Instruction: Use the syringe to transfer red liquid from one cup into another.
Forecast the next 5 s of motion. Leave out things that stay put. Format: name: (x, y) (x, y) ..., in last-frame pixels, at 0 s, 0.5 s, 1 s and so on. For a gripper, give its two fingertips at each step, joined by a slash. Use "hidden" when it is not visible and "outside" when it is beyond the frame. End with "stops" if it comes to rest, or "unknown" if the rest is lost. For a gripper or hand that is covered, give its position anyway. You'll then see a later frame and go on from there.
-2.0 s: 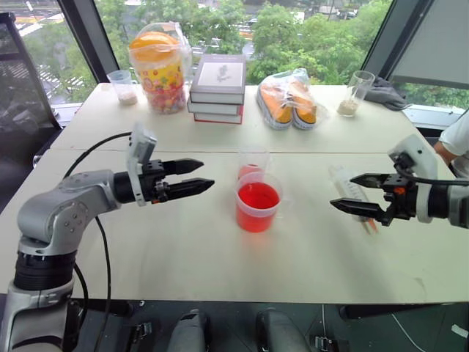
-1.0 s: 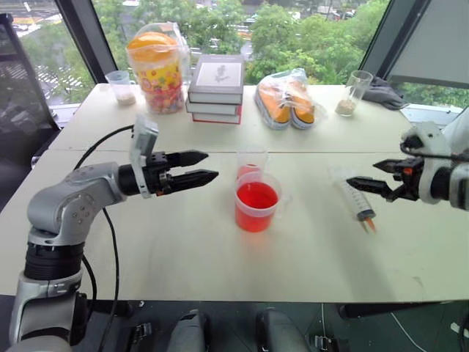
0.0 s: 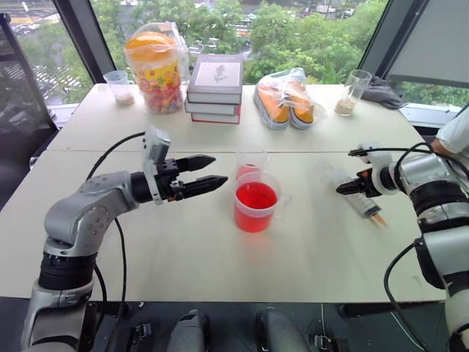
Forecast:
clear syringe with orange tip: (355, 193) (330, 131) (287, 131) (281, 142) (293, 109) (266, 156) (266, 162) (265, 163) (265, 165) (267, 160) (263, 153)
left gripper: (228, 178)/(216, 159) (232, 163)/(220, 144) (237, 158)/(227, 138) (240, 155)/(232, 135) (240, 158)/(231, 137) (241, 157)/(232, 136) (252, 151)/(245, 135) (264, 144)/(259, 134) (276, 137)/(273, 133) (279, 129)/(276, 124) (275, 120)/(272, 115)
right gripper: (336, 191)/(353, 182) (312, 128)/(333, 120) (270, 129)/(295, 120) (265, 138)/(289, 130) (274, 108)/(301, 99) (250, 152)/(273, 144) (250, 159)/(273, 151) (250, 162)/(272, 153) (249, 164)/(271, 155) (251, 159)/(274, 151) (247, 158)/(270, 149)

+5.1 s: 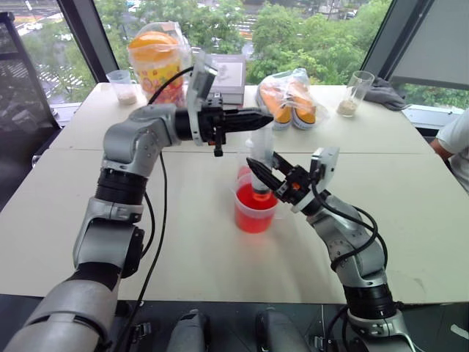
clear syringe with orange tip: (262, 151) (265, 128) (269, 100) (262, 96) (254, 115) (253, 117) (252, 119) (253, 122) (252, 120) (264, 105) (323, 91)
left gripper: (274, 118)/(271, 113) (255, 128)/(250, 117) (232, 142)/(223, 122) (228, 133)/(215, 110) (249, 105)/(233, 84) (266, 88)/(255, 74) (265, 83)/(262, 79) (264, 89)/(261, 86) (252, 99)/(245, 91) (230, 119)/(215, 102) (232, 154)/(218, 134)
right gripper: (246, 158)/(269, 149) (249, 135)/(273, 126) (252, 105)/(277, 97) (247, 99)/(270, 92) (240, 117)/(261, 110) (239, 121)/(259, 113) (240, 121)/(260, 113) (239, 122)/(260, 114) (238, 119)/(259, 111) (250, 103)/(271, 95) (307, 87)/(331, 83)

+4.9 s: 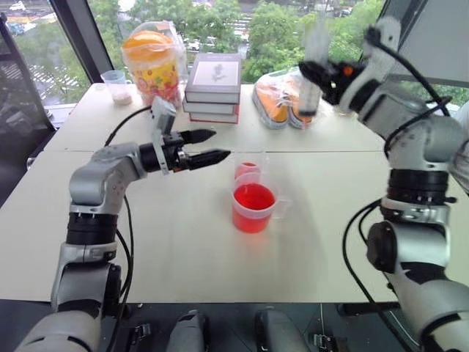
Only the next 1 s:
clear syringe with orange tip: (314, 67) (362, 183) (355, 195)
left gripper: (231, 152)/(217, 132) (237, 163)/(223, 142) (234, 167)/(220, 145)
right gripper: (298, 65)/(322, 61) (344, 177)/(363, 170) (333, 181)/(361, 177)

